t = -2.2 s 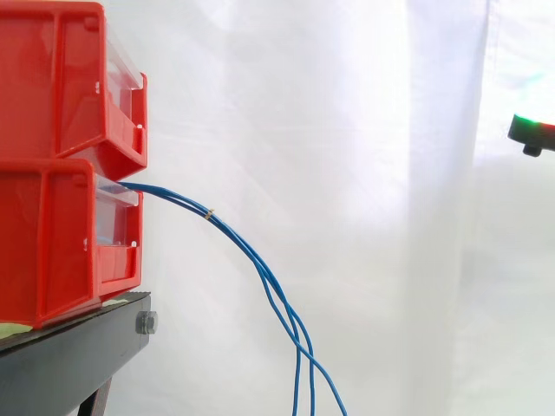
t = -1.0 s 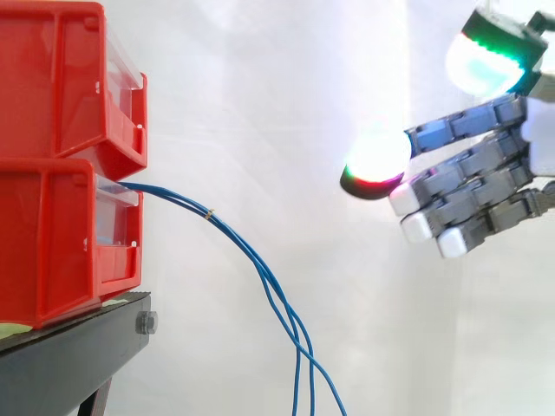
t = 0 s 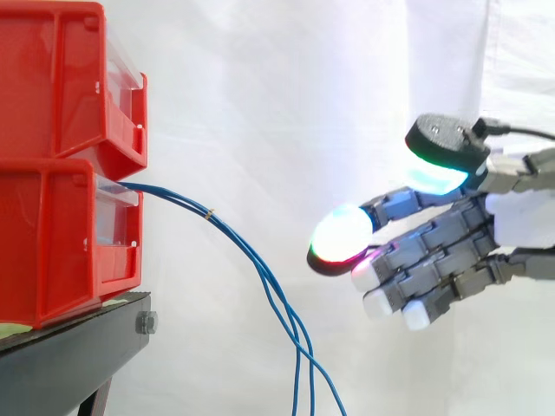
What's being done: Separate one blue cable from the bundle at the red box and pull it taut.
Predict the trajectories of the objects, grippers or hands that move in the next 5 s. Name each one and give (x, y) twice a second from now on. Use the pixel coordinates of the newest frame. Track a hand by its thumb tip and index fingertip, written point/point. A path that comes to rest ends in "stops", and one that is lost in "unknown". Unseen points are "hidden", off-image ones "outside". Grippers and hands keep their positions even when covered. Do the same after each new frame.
blue cable with yellow tag: (257, 262) (257, 262) (257, 262) (257, 262) (257, 262) (257, 262) (257, 262) (257, 262) (264, 258) (278, 251) (287, 246)
blue cable: (258, 267) (258, 267) (258, 267) (258, 267) (258, 267) (258, 267) (258, 267) (258, 267) (262, 266) (273, 263) (282, 259)
blue cable: (259, 261) (259, 261) (259, 261) (259, 261) (259, 261) (259, 261) (259, 261) (259, 261) (263, 258) (274, 251) (283, 245)
five-fingered robot hand: (418, 170)/(336, 231) (393, 191)/(314, 250) (361, 209)/(280, 268) (341, 214)/(254, 275) (319, 237)/(228, 299) (307, 234)/(222, 287) (296, 237)/(216, 288) (285, 243)/(208, 295) (288, 230)/(221, 276) (285, 210)/(226, 251) (277, 193)/(228, 241)

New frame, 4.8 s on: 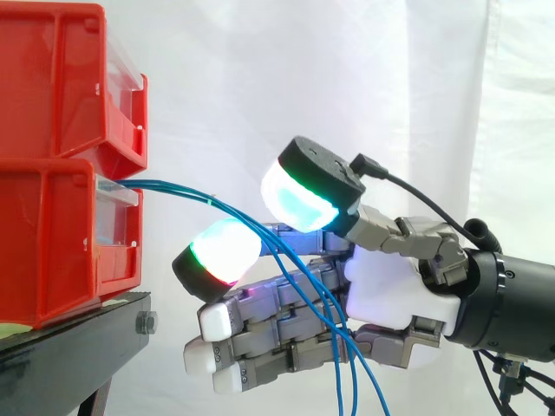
blue cable: (280, 248) (283, 243) (269, 245) (281, 242) (273, 245) (267, 250) (265, 250) (265, 248) (270, 243) (277, 242) (275, 241)
five-fingered robot hand: (282, 199)/(227, 244) (270, 191)/(227, 237) (260, 210)/(219, 231) (266, 204)/(220, 229) (264, 179)/(217, 232) (260, 215)/(219, 240) (262, 214)/(220, 241) (253, 208)/(219, 235) (256, 204)/(218, 228) (260, 200)/(222, 227) (256, 193)/(225, 228)

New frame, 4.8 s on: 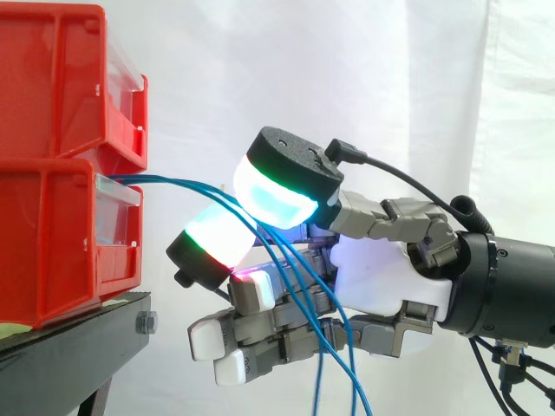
blue cable with yellow tag: (284, 243) (289, 244) (291, 246) (288, 250) (284, 252) (282, 252) (283, 252) (301, 247) (295, 246) (293, 246) (300, 243)
blue cable: (272, 256) (264, 258) (259, 261) (259, 262) (259, 262) (259, 262) (259, 263) (257, 263) (264, 262) (258, 262) (258, 263)
blue cable: (273, 240) (278, 242) (280, 244) (277, 246) (275, 248) (275, 248) (275, 252) (281, 256) (283, 249) (267, 258) (255, 276)
five-fingered robot hand: (254, 196)/(224, 227) (258, 189)/(227, 229) (254, 189)/(230, 234) (249, 197)/(232, 240) (254, 200)/(231, 241) (251, 206)/(231, 240) (254, 213)/(232, 240) (265, 222)/(238, 234) (264, 210)/(238, 232) (264, 216)/(238, 230) (261, 185)/(241, 231)

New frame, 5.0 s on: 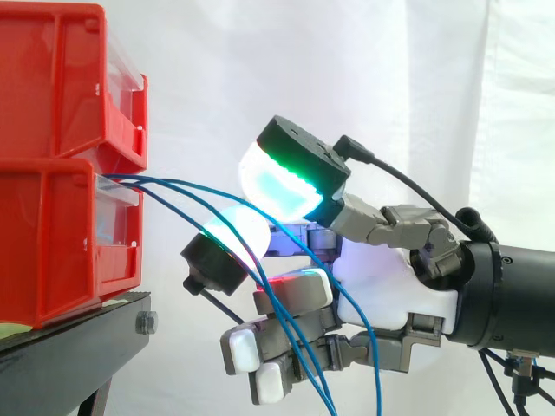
blue cable with yellow tag: (300, 243) (296, 245) (289, 248) (287, 251) (283, 255) (279, 257) (283, 253) (286, 249) (292, 252) (300, 259) (330, 264)
blue cable: (255, 276) (250, 274) (243, 277) (240, 280) (236, 281) (233, 281) (236, 281) (240, 279) (244, 282) (246, 289) (287, 289)
five-fingered robot hand: (261, 185)/(241, 231) (257, 180)/(243, 233) (255, 174)/(240, 237) (249, 183)/(238, 240) (251, 185)/(227, 242) (252, 188)/(219, 240) (251, 189)/(224, 235) (248, 184)/(228, 228) (247, 192)/(231, 232) (251, 202)/(236, 243) (300, 232)/(290, 269)

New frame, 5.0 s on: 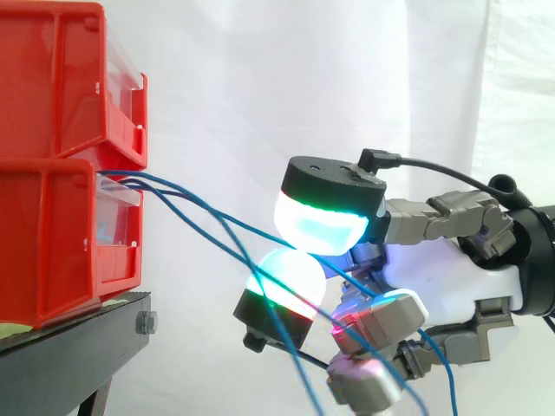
blue cable with yellow tag: (330, 264) (347, 223) (361, 183) (365, 155) (368, 143) (368, 131) (368, 127) (382, 128) (394, 130) stops
blue cable: (287, 289) (323, 239) (318, 214) (190, 275) (202, 279) (193, 279) (186, 276) (196, 276) (196, 276) (199, 276) (201, 276)
five-fingered robot hand: (300, 232)/(290, 269) (363, 203)/(354, 240) (413, 174)/(405, 210) (413, 148)/(399, 179) (408, 133)/(393, 166) (404, 118)/(389, 153) (404, 114)/(387, 148) (398, 114)/(382, 146) (390, 109)/(376, 142) (385, 107)/(371, 140) (384, 109)/(369, 142)

